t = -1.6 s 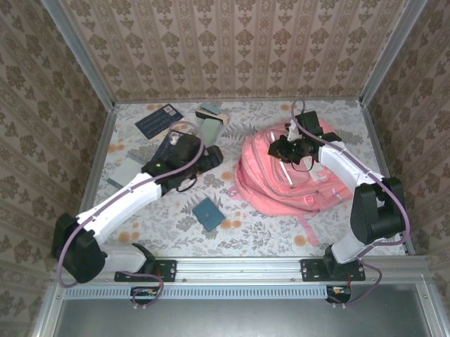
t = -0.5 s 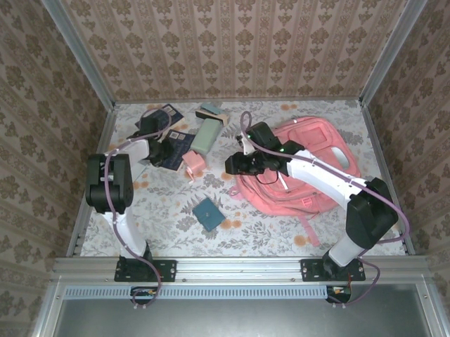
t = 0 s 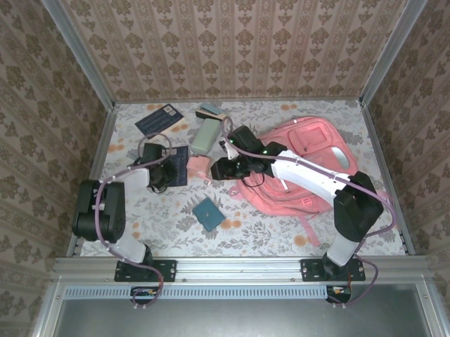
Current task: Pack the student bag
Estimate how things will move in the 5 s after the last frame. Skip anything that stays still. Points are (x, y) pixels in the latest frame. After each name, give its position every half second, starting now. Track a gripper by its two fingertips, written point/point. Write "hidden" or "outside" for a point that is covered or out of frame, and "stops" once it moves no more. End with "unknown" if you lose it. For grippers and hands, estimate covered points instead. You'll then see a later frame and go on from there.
pink backpack: (297, 167) (297, 167) (297, 167) (297, 167) (297, 167) (297, 167) (297, 167) (297, 167) (297, 167) (294, 166) (286, 161)
navy blue book: (172, 167) (177, 180) (183, 192) (182, 193) (181, 189) (180, 185) (176, 187) (179, 178) (184, 170) (202, 162) (232, 146)
robot's left gripper: (173, 177)/(173, 177) (181, 202)/(184, 199) (167, 210)/(175, 202) (168, 211)/(176, 203) (172, 205)/(177, 199) (175, 193)/(179, 188) (172, 195)/(173, 193) (174, 182)/(175, 180) (177, 179)/(178, 178) (195, 171)/(197, 170) (237, 151)/(238, 151)
robot's right gripper: (213, 175)/(222, 175) (202, 187)/(211, 186) (195, 192)/(204, 189) (193, 194)/(200, 191) (195, 193)/(200, 191) (188, 202)/(194, 199) (192, 195)/(199, 192) (249, 162)/(262, 157) (261, 171)/(267, 169) (264, 152)/(264, 152) (269, 135)/(270, 135)

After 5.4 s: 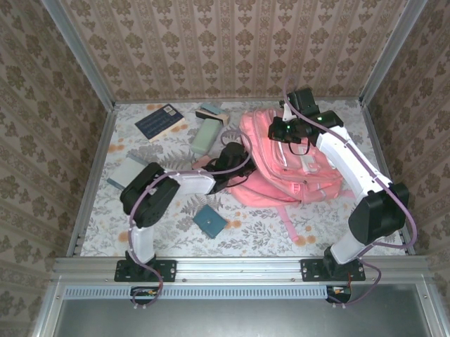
pink backpack: (287, 161) (289, 160) (290, 161) (290, 163) (290, 164) (294, 165) stops
navy blue book: (160, 122) (160, 122) (160, 122) (160, 122) (160, 122) (160, 122) (160, 122) (160, 124) (167, 136) (181, 163) (187, 174)
green pencil case: (207, 136) (207, 136) (207, 136) (207, 136) (207, 136) (207, 136) (207, 136) (207, 136) (209, 137) (214, 138) (217, 139)
pink pencil sharpener: (205, 168) (205, 168) hidden hidden hidden (205, 168) (205, 168) (205, 168) (207, 169) (214, 173) (218, 175)
robot's left gripper: (264, 157)/(265, 156) (284, 160)/(289, 156) (276, 168)/(285, 164) (281, 170)/(291, 165) (245, 173)/(260, 167) (196, 149)/(213, 142) (165, 130)/(178, 121) (157, 122)/(168, 113) (162, 144)/(172, 133) (187, 176)/(198, 164) (174, 168)/(187, 158)
robot's right gripper: (270, 134)/(270, 134) (271, 132)/(272, 132) (273, 134)/(273, 134) (274, 134)/(275, 134) (270, 144)/(271, 145) (268, 154)/(276, 155) (250, 154)/(262, 155) (238, 153)/(254, 155) (231, 152)/(254, 154) (227, 155)/(249, 156) (223, 164)/(245, 164)

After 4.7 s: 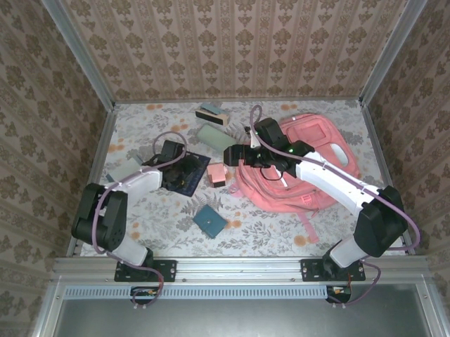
navy blue book: (186, 173) (188, 175) (192, 186) (195, 196) (195, 196) (193, 195) (190, 193) (186, 192) (182, 192) (182, 176) (184, 174)
teal wallet: (210, 221) (210, 221) (212, 224) (215, 227) stops
robot's left gripper: (185, 179)/(197, 166) (174, 170)/(186, 161) (181, 191)/(193, 181) (173, 203)/(186, 191) (169, 209)/(182, 198) (174, 208)/(186, 198) (175, 208)/(184, 200) (179, 199)/(185, 194) (180, 195)/(181, 193) (180, 178)/(181, 177) (182, 177)/(183, 175)
robot's right gripper: (226, 158)/(248, 159) (224, 166)/(246, 165) (220, 171)/(242, 170) (209, 188)/(218, 187) (203, 192)/(212, 190) (202, 195)/(210, 193) (199, 196)/(207, 194) (193, 203)/(200, 200) (194, 189)/(206, 186) (251, 168)/(265, 164) (258, 172)/(268, 169)

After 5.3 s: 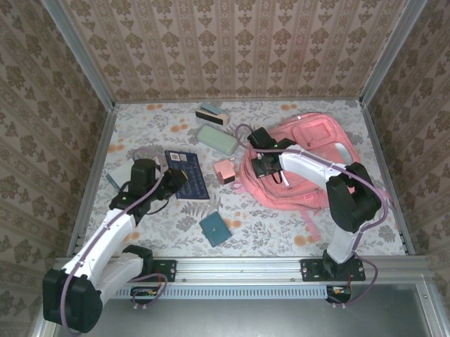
pink backpack: (300, 162) (300, 162) (300, 162) (300, 162) (298, 161) (295, 159) (290, 158) (290, 158) (294, 157) (294, 159) (293, 162)
navy blue book: (187, 176) (207, 163) (214, 155) (214, 155) (217, 155) (221, 155) (257, 147) hidden hidden hidden hidden
pink pencil sharpener: (225, 171) (225, 171) hidden hidden hidden hidden (218, 165) (214, 162) (214, 162) (214, 162) hidden
robot's left gripper: (184, 178)/(185, 176) (204, 166)/(206, 165) (212, 157)/(213, 156) (211, 157)/(213, 156) (211, 156)/(212, 155) (218, 157)/(220, 155) (256, 149)/(257, 148) (284, 154)/(285, 153) (284, 159)/(296, 153) (265, 165)/(281, 160) (226, 164)/(244, 159)
robot's right gripper: (265, 168)/(265, 168) (263, 138)/(263, 138) (262, 149)/(273, 147) (262, 167)/(272, 164) (269, 167)/(269, 167) (278, 139)/(278, 139) (274, 136)/(274, 136) (274, 136)/(275, 136) (280, 135)/(280, 135) (277, 137)/(278, 137) (265, 145)/(266, 145)

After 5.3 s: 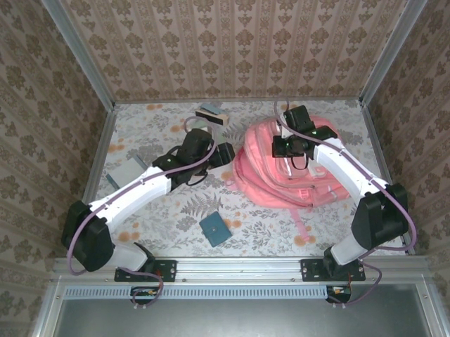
pale grey notebook: (127, 173) hidden hidden (133, 173) (147, 177) (168, 188) (181, 194) (182, 193) (187, 190) (192, 187) (192, 183)
robot's left gripper: (212, 157)/(230, 151) (181, 167)/(198, 159) (137, 172)/(150, 158) (136, 166)/(146, 154) (164, 176)/(174, 164) (187, 192)/(200, 180) (156, 196)/(168, 182) (166, 199)/(178, 188) (170, 199)/(181, 189) (179, 194)/(187, 186) (185, 187)/(190, 181)
robot's right gripper: (276, 149)/(276, 150) (268, 150)/(280, 150) (235, 160)/(258, 157) (223, 171)/(246, 167) (215, 176)/(237, 170) (207, 180)/(226, 178) (200, 194)/(207, 193) (199, 194)/(206, 193) (202, 193)/(208, 192) (209, 187)/(216, 186) (205, 187)/(211, 186)

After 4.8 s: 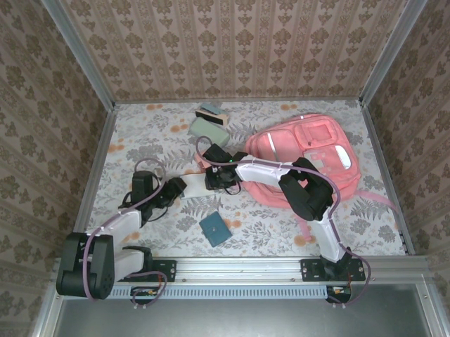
pink backpack: (299, 162) (299, 162) (299, 162) (299, 162) (297, 162) (288, 159) (286, 158) (288, 158) (283, 160) (280, 161) (280, 161)
navy blue book: hidden hidden hidden hidden hidden (276, 165) (276, 165) (277, 166) (270, 168) (264, 170) (264, 171)
pale grey notebook: (195, 185) (191, 184) (191, 176) (193, 171) (201, 169) (230, 157) hidden hidden hidden hidden hidden
robot's left gripper: (181, 191)/(186, 184) (185, 188)/(187, 186) (184, 181)/(186, 179) (185, 176)/(187, 174) (192, 175)/(194, 173) (216, 159)/(218, 157) (262, 157)/(264, 155) (286, 163)/(292, 159) (260, 164)/(276, 158) (226, 160)/(245, 157) (212, 166)/(231, 163)
robot's right gripper: (210, 186)/(216, 185) (203, 187)/(211, 186) (227, 162)/(241, 158) (257, 165)/(270, 162) (267, 162)/(267, 162) (272, 135)/(273, 135) (274, 134)/(275, 134) (276, 135)/(277, 135) (275, 137)/(275, 137) (269, 140)/(269, 140) (269, 141)/(270, 141)

